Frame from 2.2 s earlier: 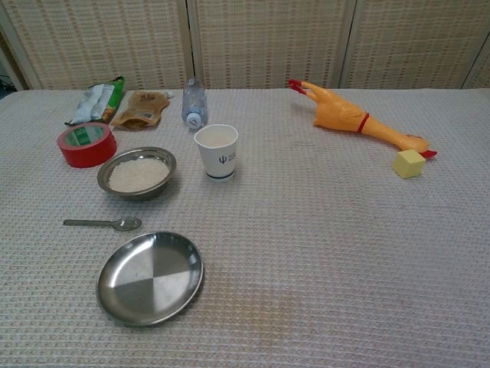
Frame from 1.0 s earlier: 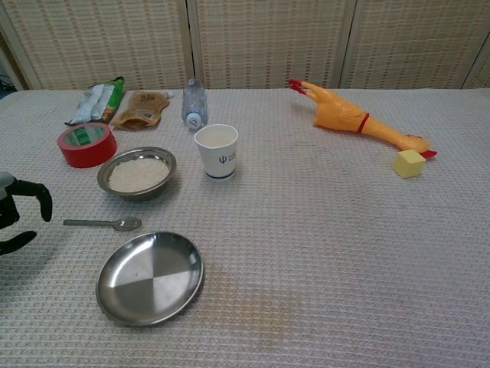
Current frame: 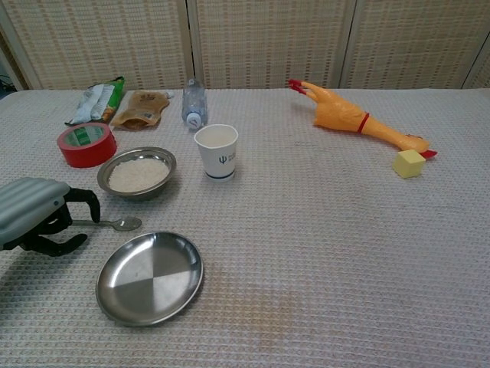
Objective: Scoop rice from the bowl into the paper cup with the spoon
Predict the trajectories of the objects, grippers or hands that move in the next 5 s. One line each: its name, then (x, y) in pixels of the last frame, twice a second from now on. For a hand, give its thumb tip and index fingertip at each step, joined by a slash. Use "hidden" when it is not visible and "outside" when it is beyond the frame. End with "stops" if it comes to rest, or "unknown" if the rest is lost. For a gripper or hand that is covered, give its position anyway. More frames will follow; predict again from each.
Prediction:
metal spoon: (106, 223) (106, 223) (105, 225) (103, 226) (101, 229) (94, 226) (83, 218) (72, 184) (89, 159) (105, 155) (114, 161)
five-fingered robot hand: (86, 237)/(96, 222) (85, 237)/(98, 220) (85, 235)/(94, 222) (84, 234)/(90, 224) (83, 234)/(88, 226) (76, 229)/(80, 222) (64, 220)/(67, 212) (51, 184)/(54, 176) (66, 154)/(70, 147) (83, 146)/(87, 139) (93, 152)/(98, 145)

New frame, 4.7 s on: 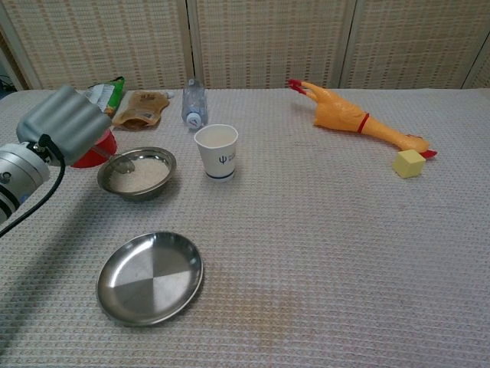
metal spoon: (108, 156) (118, 163) (116, 159) (111, 148) (122, 137) (154, 124) (183, 122) (193, 126) (201, 120) (203, 120) (199, 113)
five-fingered robot hand: (87, 147)/(91, 140) (98, 156)/(103, 149) (95, 151)/(99, 144) (87, 141)/(90, 135) (98, 136)/(101, 130) (130, 125)/(132, 119) (158, 121)/(160, 114) (169, 119)/(172, 113) (179, 110)/(183, 104) (183, 110)/(188, 103) (178, 102)/(182, 95)

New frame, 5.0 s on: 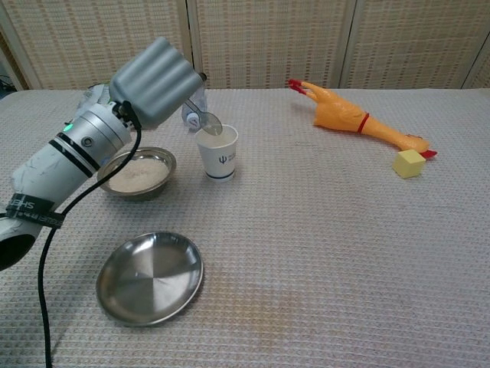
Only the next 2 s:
metal spoon: (199, 113) (193, 96) (191, 131) (166, 227) (156, 268)
five-fingered robot hand: (178, 102)/(182, 95) (171, 88)/(175, 80) (171, 130)/(174, 122) (144, 225)/(151, 216) (124, 249)/(148, 220)

